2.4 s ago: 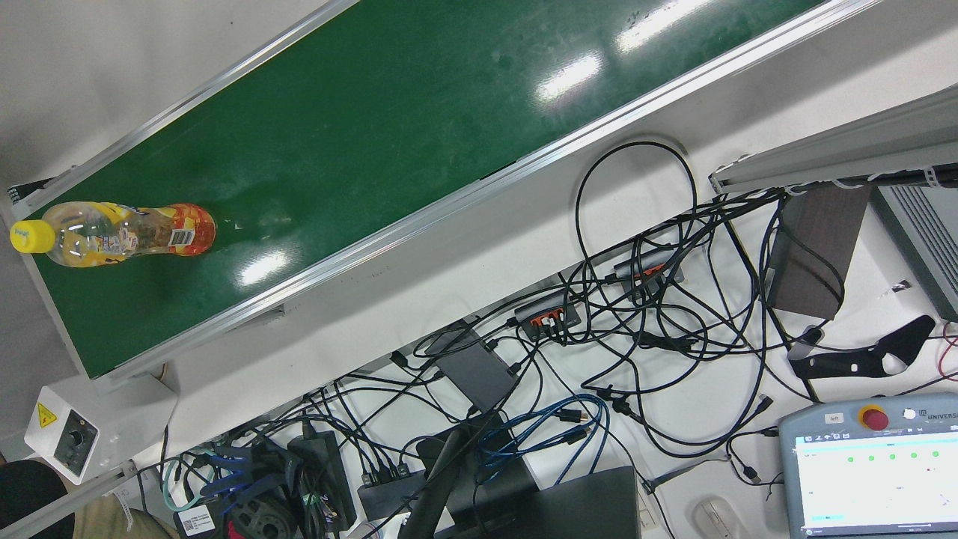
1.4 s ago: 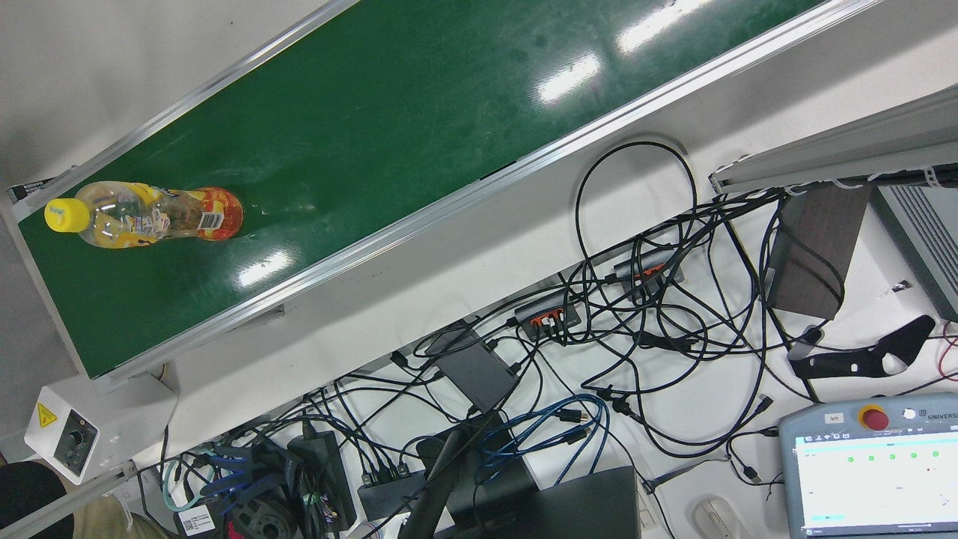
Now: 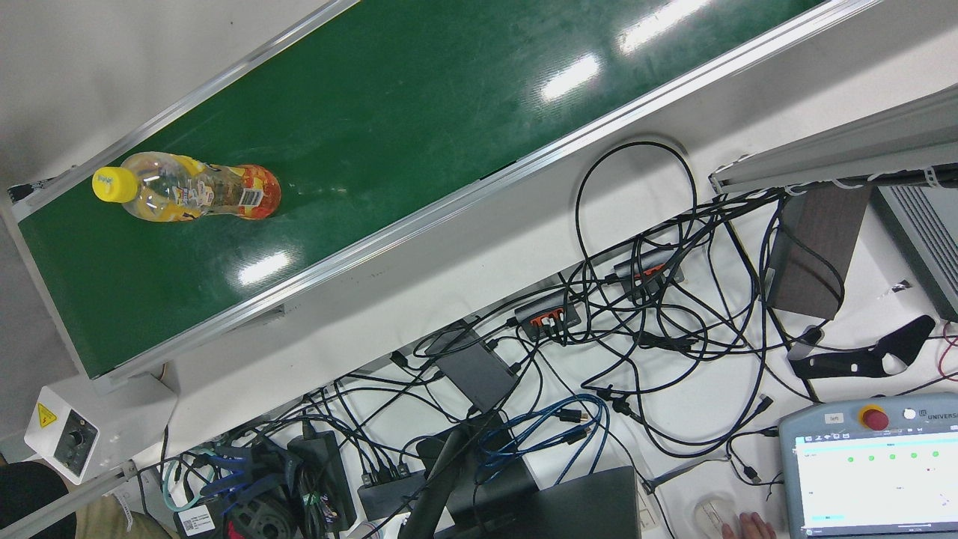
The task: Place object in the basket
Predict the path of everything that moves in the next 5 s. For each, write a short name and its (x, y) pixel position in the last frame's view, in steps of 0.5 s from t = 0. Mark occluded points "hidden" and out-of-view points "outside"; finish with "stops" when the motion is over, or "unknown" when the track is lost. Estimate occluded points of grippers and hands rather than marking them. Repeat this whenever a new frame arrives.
plastic bottle with yellow cap: (187, 187) (202, 178) (220, 167) (238, 156) (256, 145) (274, 134) (292, 123) (312, 112) (331, 100) (351, 88) (373, 76)

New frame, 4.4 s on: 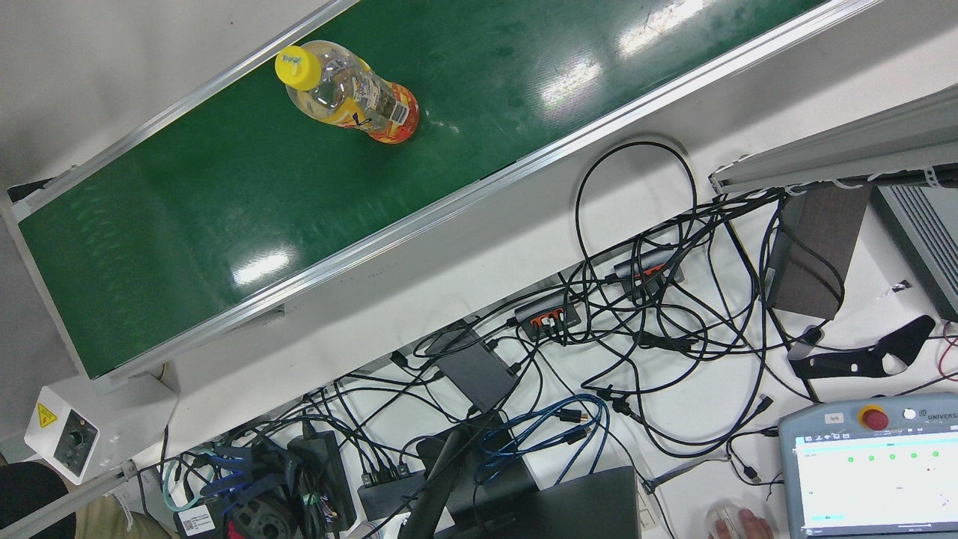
plastic bottle with yellow cap: (346, 91) (368, 79) (389, 67) (412, 54) (434, 42) (457, 31) (479, 20) (504, 12) (531, 6) (555, 3) (578, 2)

